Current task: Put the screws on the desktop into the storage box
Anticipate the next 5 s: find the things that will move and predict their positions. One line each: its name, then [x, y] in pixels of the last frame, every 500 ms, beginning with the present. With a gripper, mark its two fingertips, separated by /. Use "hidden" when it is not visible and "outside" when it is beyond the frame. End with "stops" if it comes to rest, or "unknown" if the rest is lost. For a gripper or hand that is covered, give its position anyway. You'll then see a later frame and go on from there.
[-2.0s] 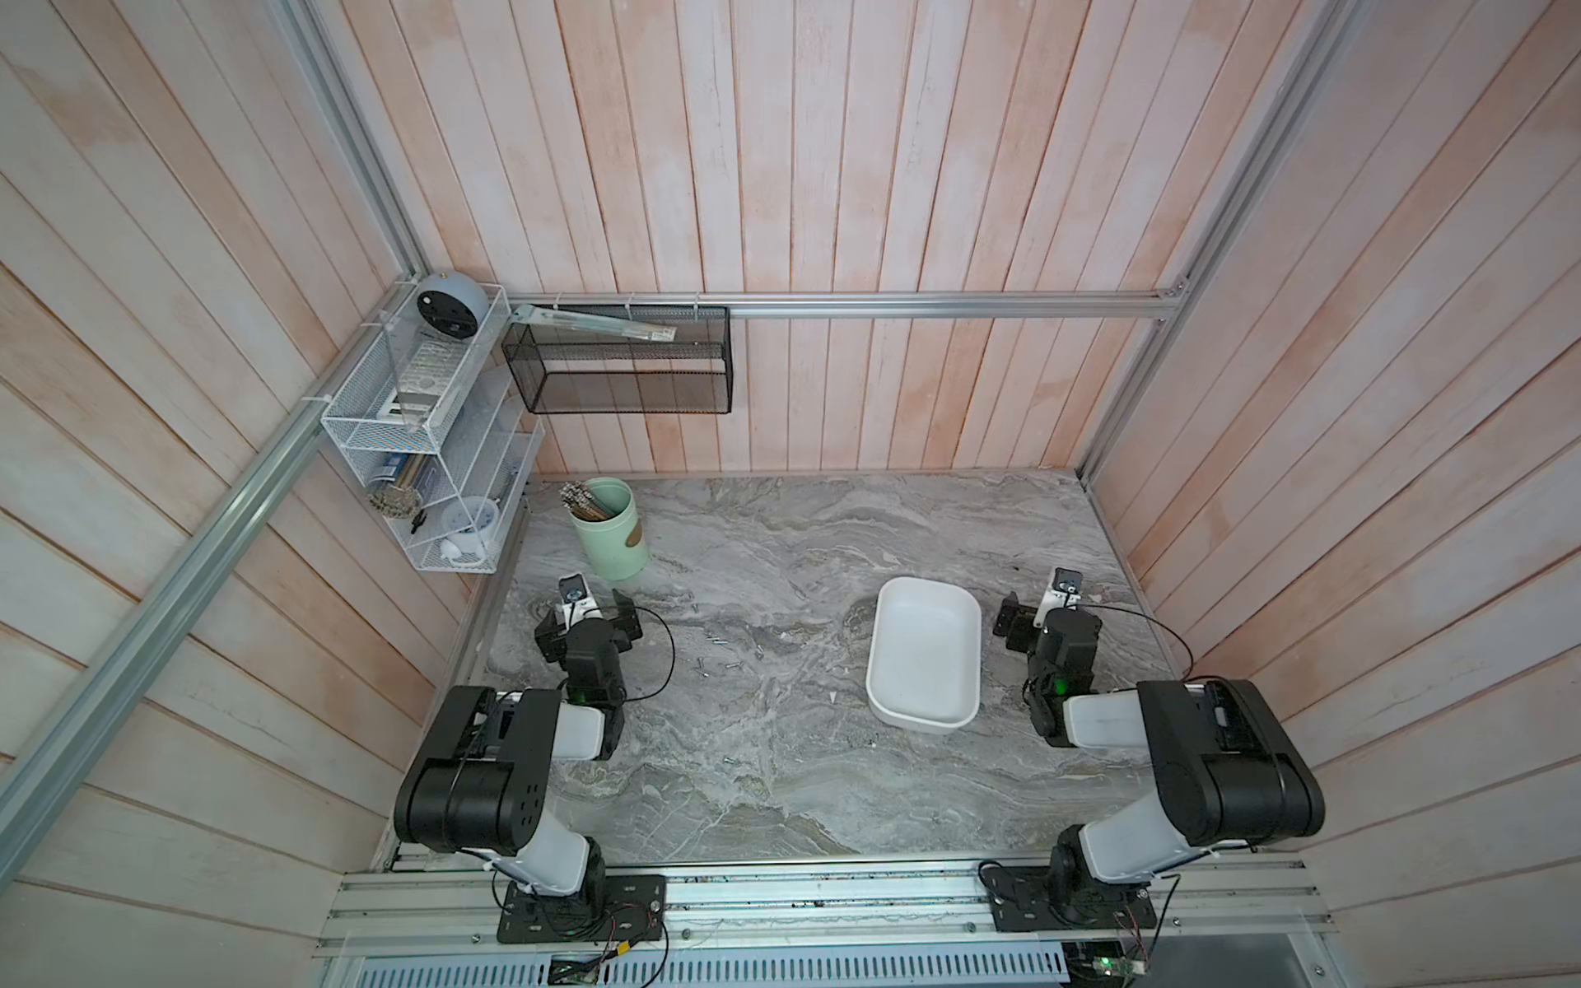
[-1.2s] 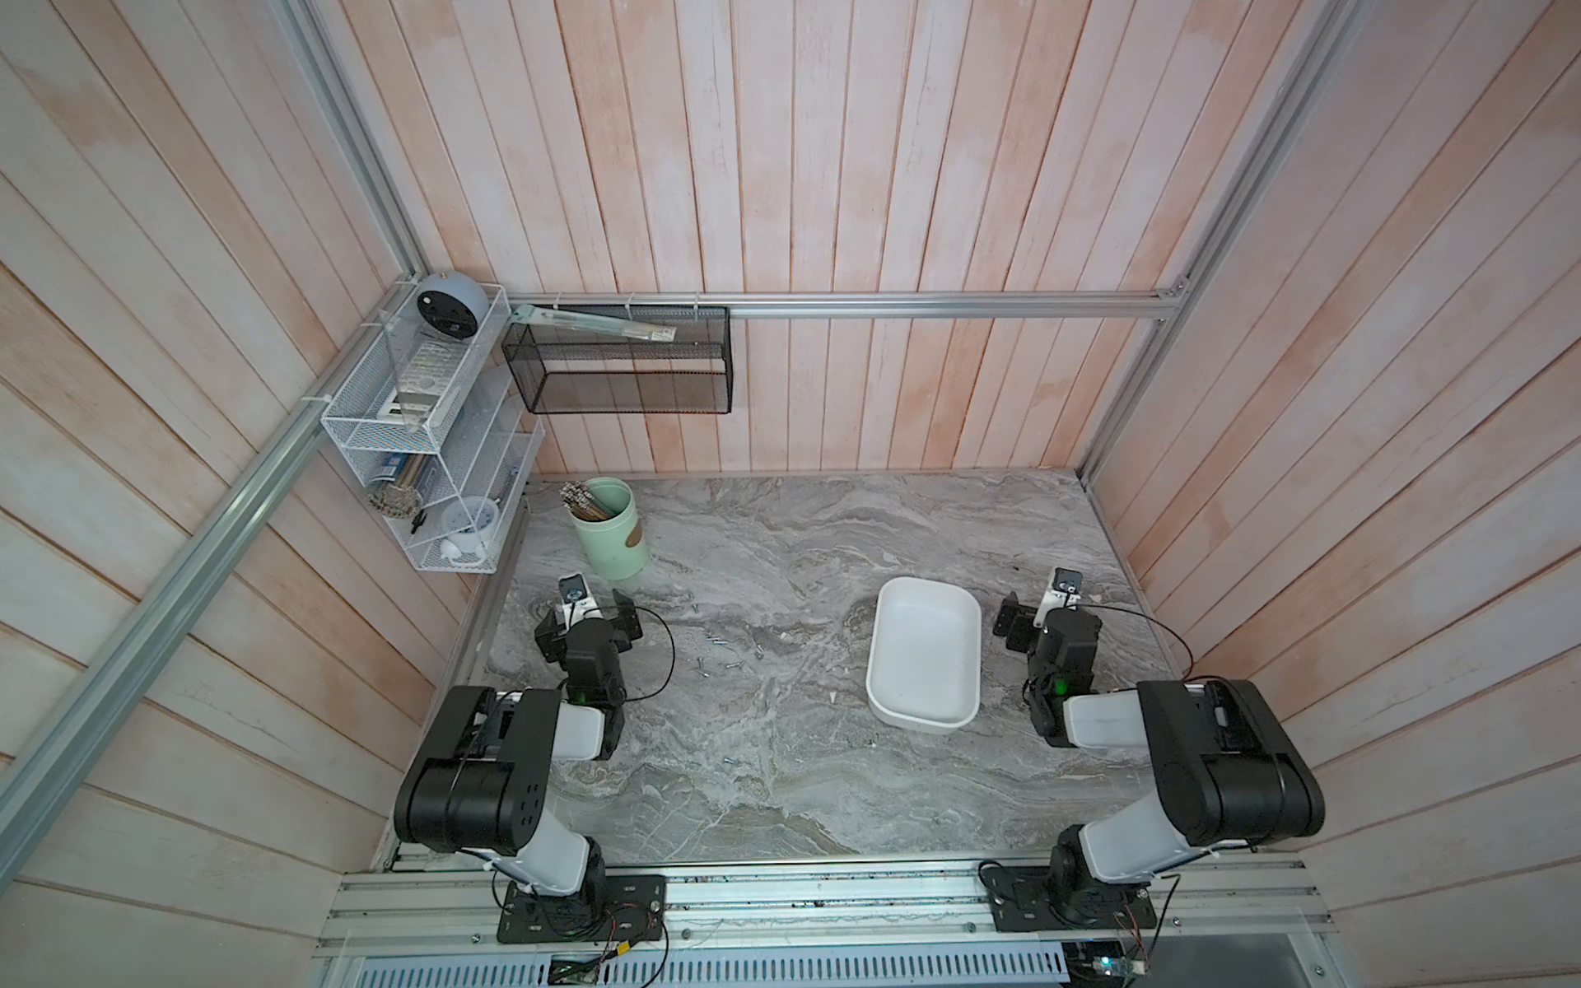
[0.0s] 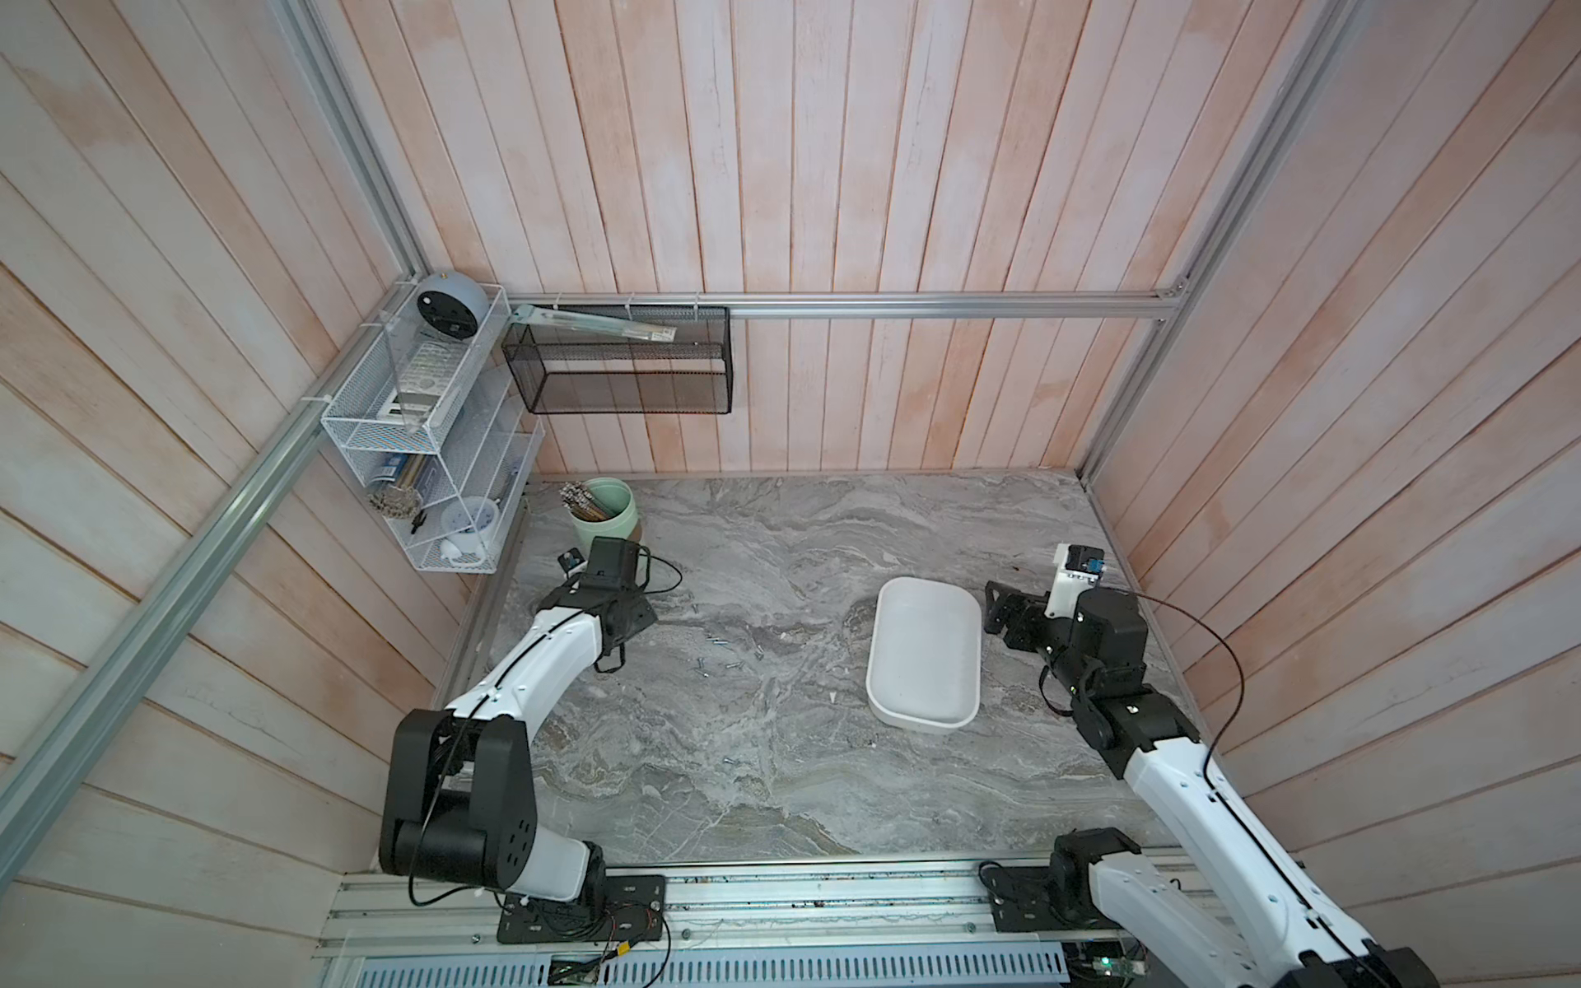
left gripper: [610, 640]/[650, 620] [620, 640]/[657, 620] [627, 642]/[655, 627] [634, 634]/[647, 628] [639, 635]/[644, 632] [667, 631]/[671, 628] [741, 605]/[744, 600] [857, 624]/[859, 618] [917, 664]/[919, 657] [865, 665]/[871, 653] [686, 669]/[694, 659]
right gripper: [991, 627]/[993, 590] [991, 637]/[993, 600] [991, 637]/[993, 600] [991, 637]/[993, 600] [990, 637]/[992, 601] [988, 638]/[991, 603] [988, 640]/[991, 605] [998, 636]/[1001, 603] [1003, 635]/[1008, 603] [988, 631]/[991, 599] [904, 633]/[895, 603]

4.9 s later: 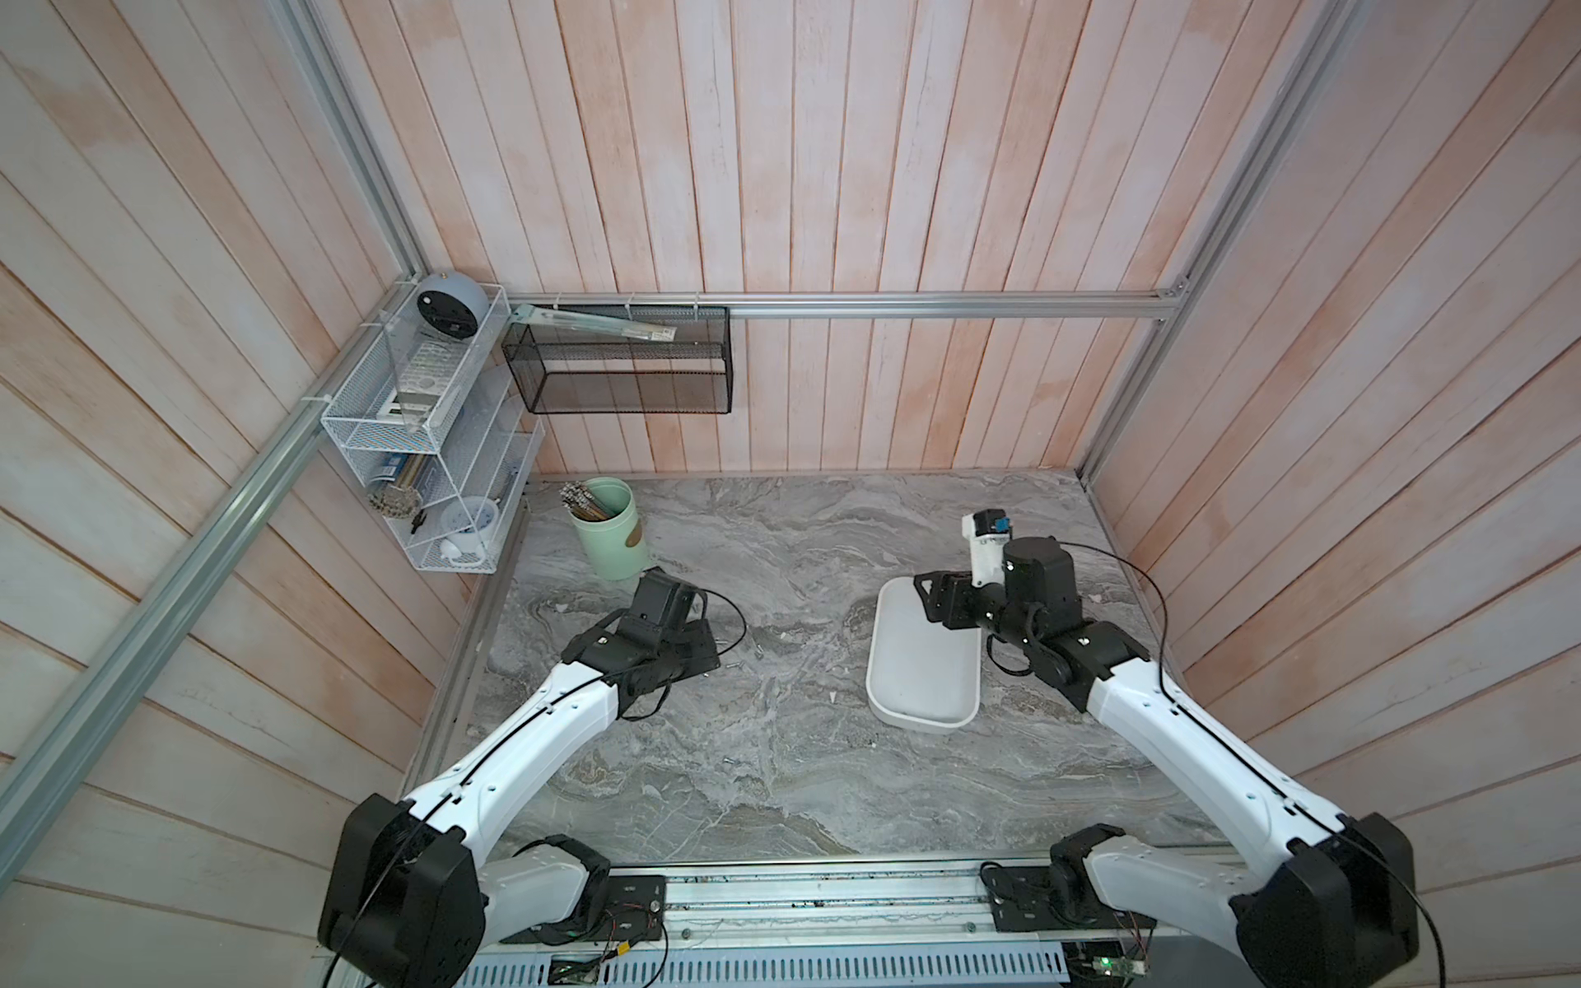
left gripper: [699, 667]/[707, 657] [632, 677]/[642, 669] [624, 659]/[634, 651] [609, 664]/[619, 657] stops
right gripper: [929, 615]/[921, 583] [805, 704]/[788, 684] [761, 772]/[742, 758] [752, 780]/[732, 767] [742, 786]/[726, 774] [736, 789]/[724, 781] [732, 787]/[725, 783] [739, 778]/[734, 776] [751, 765]/[746, 762] [767, 747]/[762, 743] [788, 724]/[783, 719]

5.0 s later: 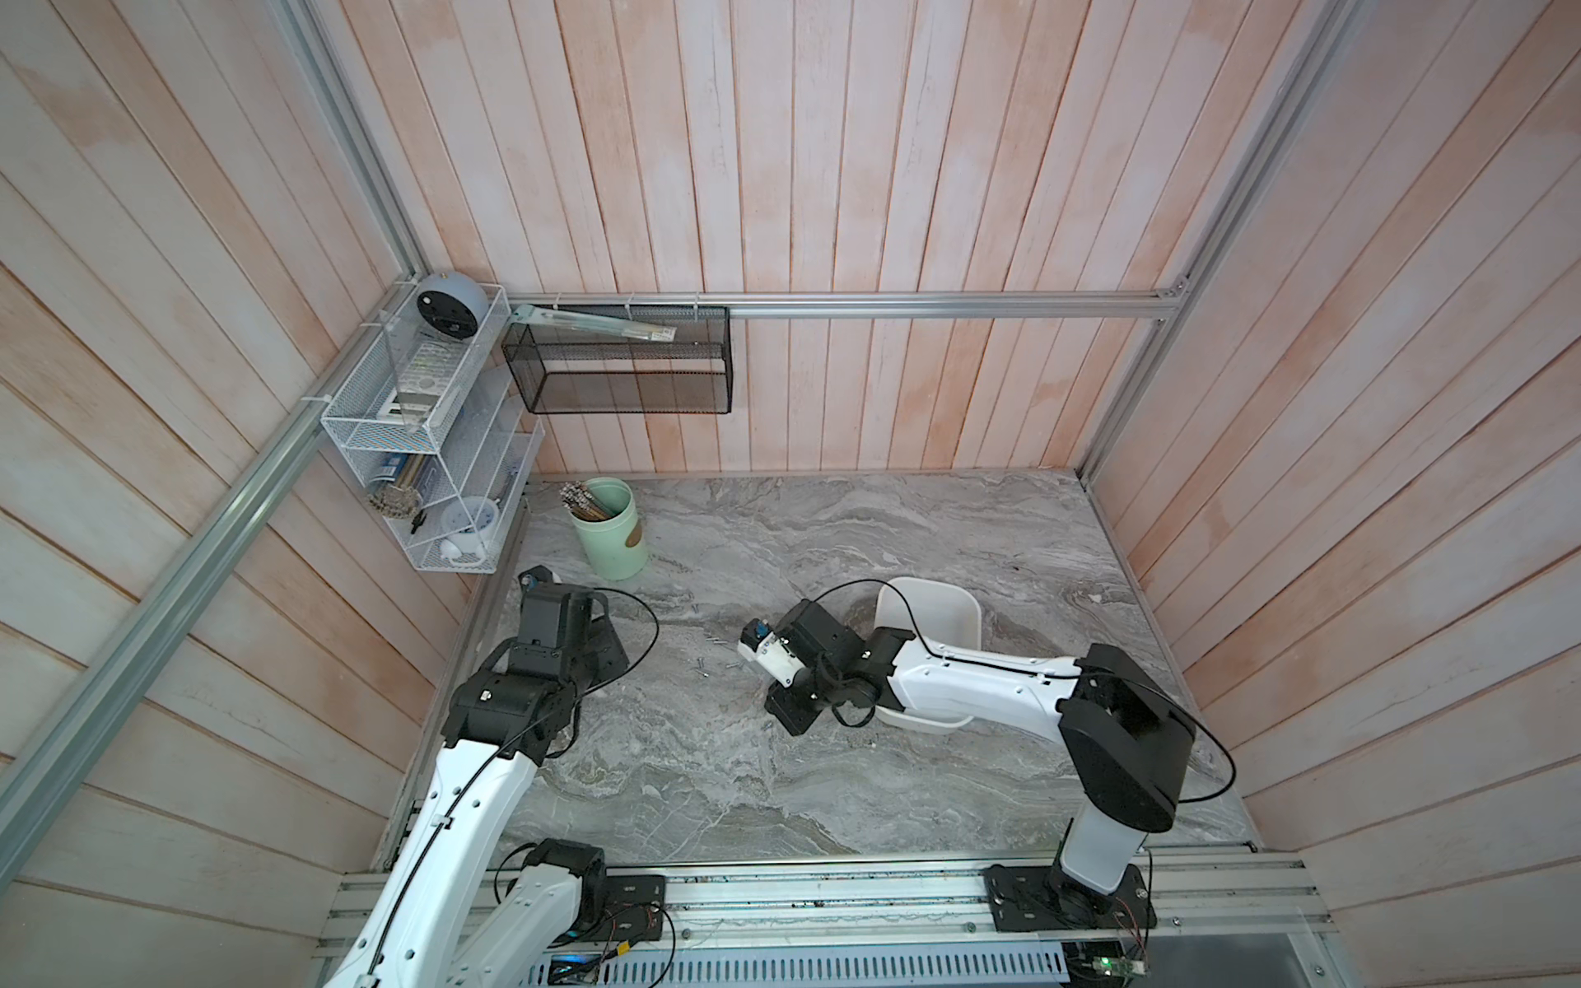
left gripper: [605, 664]/[615, 657] [606, 664]/[616, 657] [607, 664]/[617, 657] [608, 664]/[618, 657] [608, 664]/[618, 657] [608, 664]/[618, 657] [608, 664]/[618, 657] [608, 664]/[618, 657] [608, 664]/[618, 657] [608, 664]/[618, 657] [640, 664]/[652, 656]
right gripper: [788, 724]/[783, 719] [786, 735]/[779, 728] [785, 747]/[775, 737] [783, 758]/[771, 746] [781, 756]/[773, 748] [782, 750]/[777, 748] [788, 729]/[783, 726] [899, 667]/[897, 662] [914, 672]/[912, 667] [912, 674]/[907, 662] [919, 671]/[913, 650]

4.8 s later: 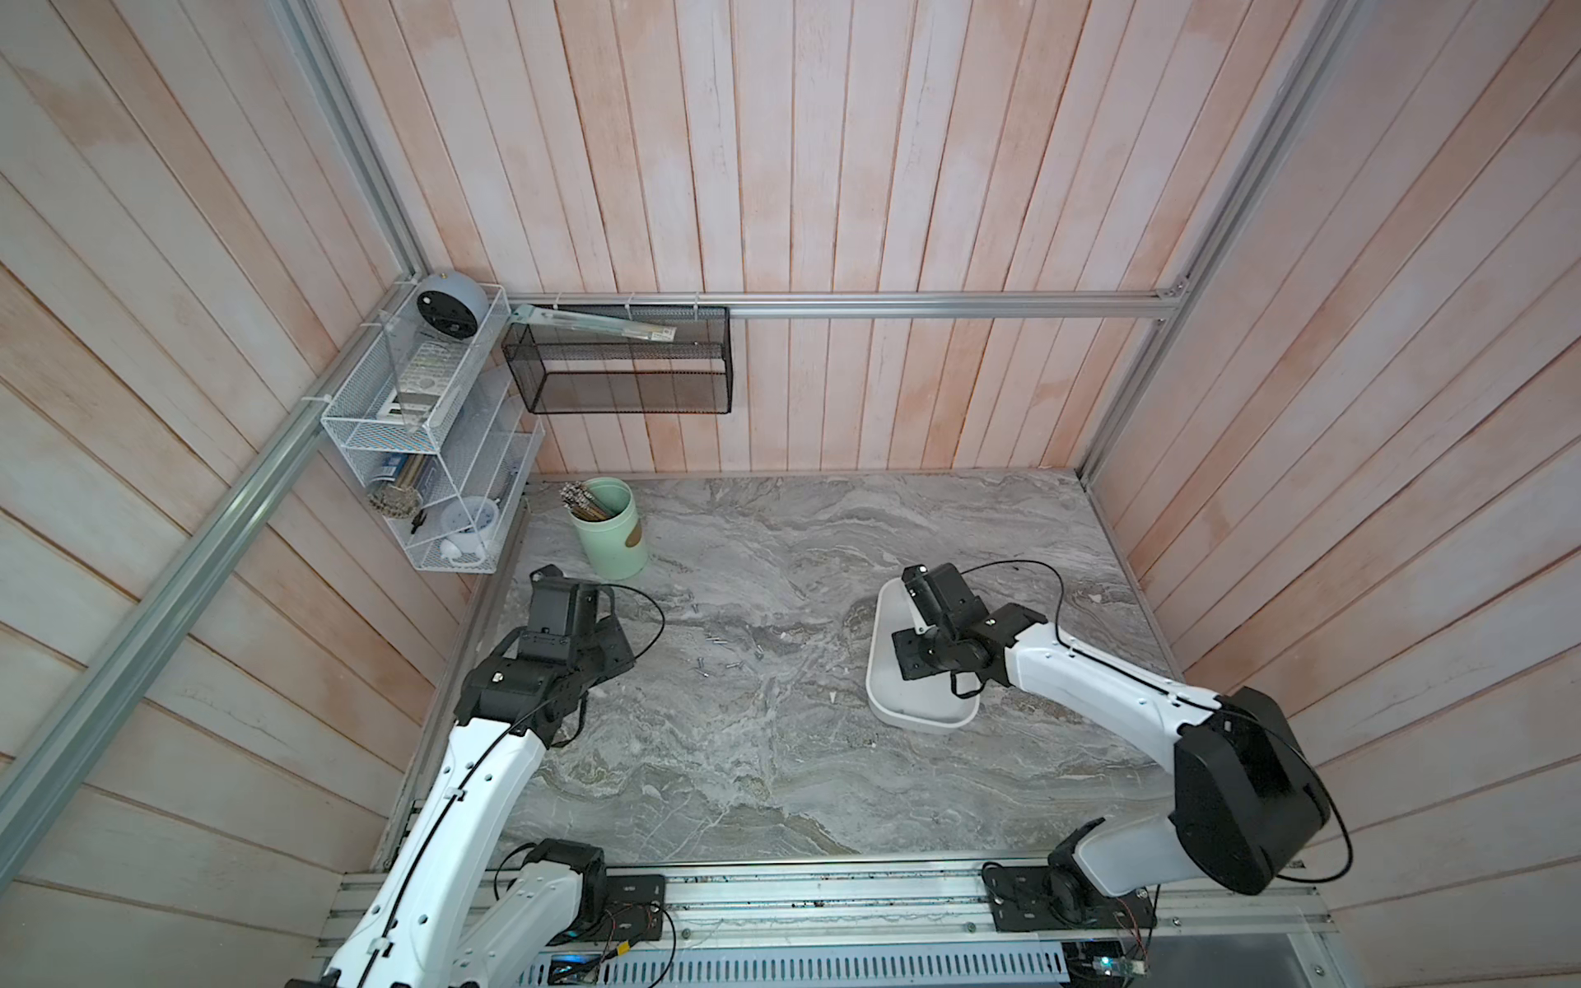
left gripper: [613, 664]/[622, 657] [671, 662]/[687, 655] [694, 662]/[709, 655] [697, 662]/[711, 655] [698, 662]/[711, 655] [699, 662]/[711, 655] [702, 662]/[713, 656] [705, 663]/[715, 658] [705, 668]/[715, 663] [699, 679]/[712, 674] [696, 682]/[709, 677]

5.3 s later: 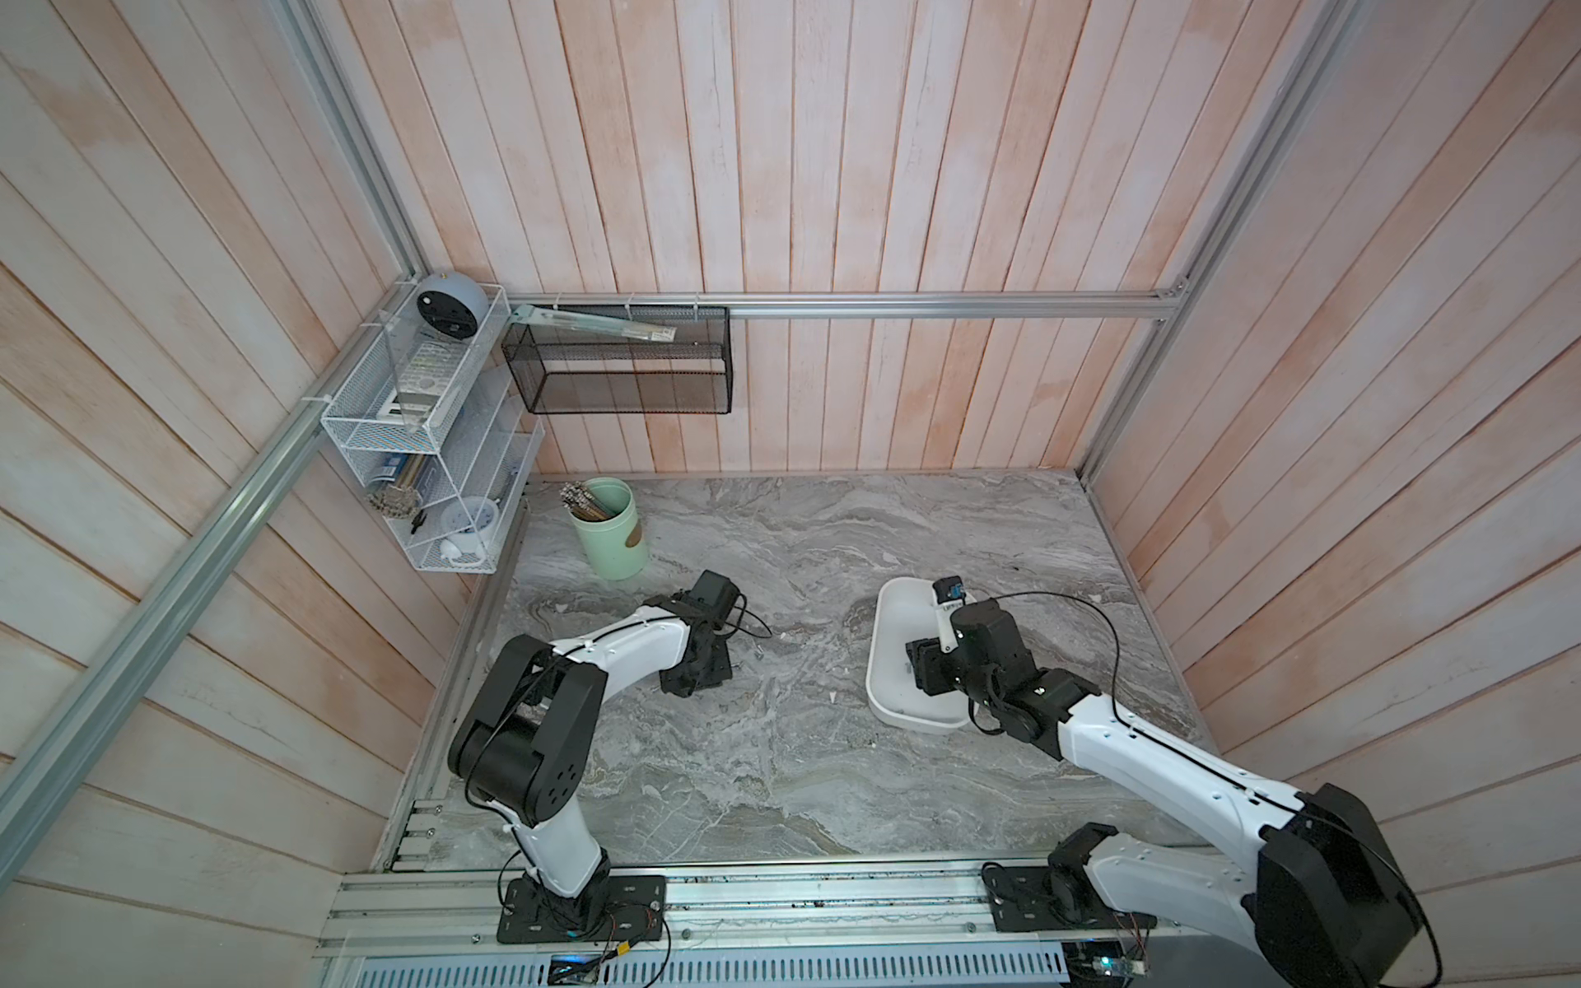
left gripper: [694, 684]/[707, 679] [694, 686]/[707, 681] [692, 689]/[703, 684] [692, 689]/[702, 684] [692, 690]/[700, 686] [692, 692]/[698, 689] [692, 692]/[697, 689] [692, 692]/[697, 689] [694, 690]/[699, 688] [726, 679]/[731, 676] [842, 661]/[847, 659]
right gripper: [921, 682]/[914, 655] [921, 682]/[914, 655] [921, 682]/[914, 655] [921, 682]/[914, 655] [921, 682]/[914, 655] [921, 682]/[914, 655] [921, 682]/[914, 655] [921, 682]/[914, 655] [921, 682]/[914, 655] [928, 677]/[922, 650] [975, 647]/[978, 619]

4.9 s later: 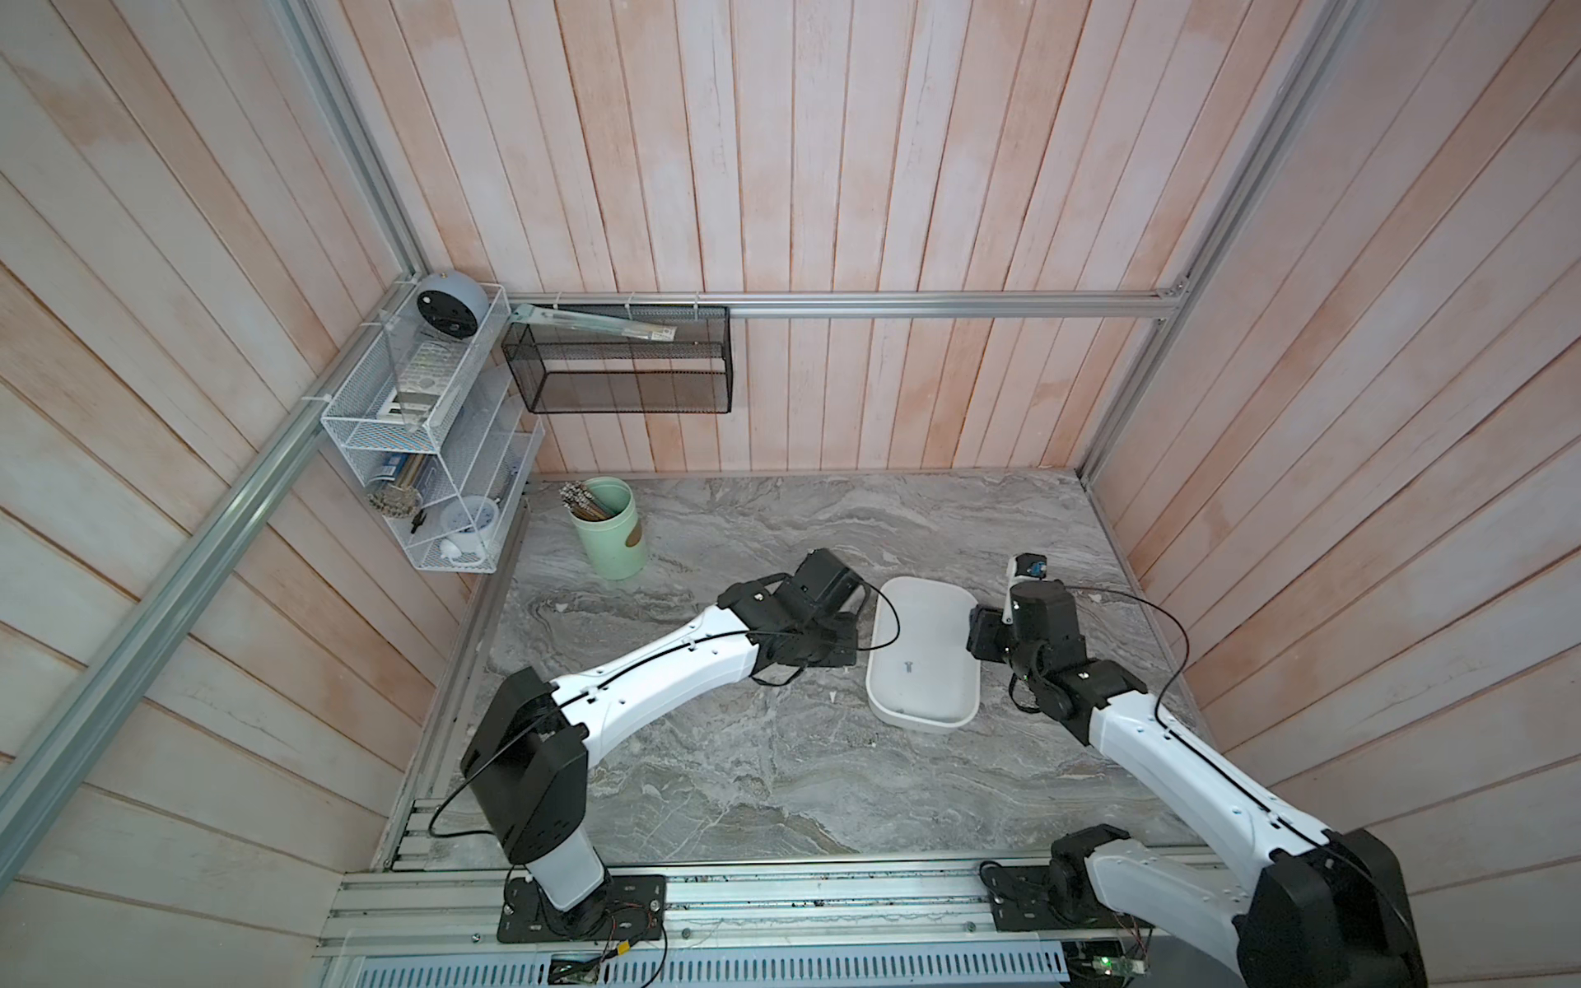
left gripper: [835, 659]/[840, 657] [884, 674]/[891, 669] [876, 673]/[885, 668] [723, 659]/[733, 651] [644, 682]/[654, 675] stops
right gripper: [973, 647]/[976, 620] [989, 644]/[993, 616] [990, 644]/[993, 617] [942, 649]/[934, 623] [810, 645]/[798, 626] [770, 652]/[758, 635] [765, 655]/[753, 638] [758, 657]/[748, 642] stops

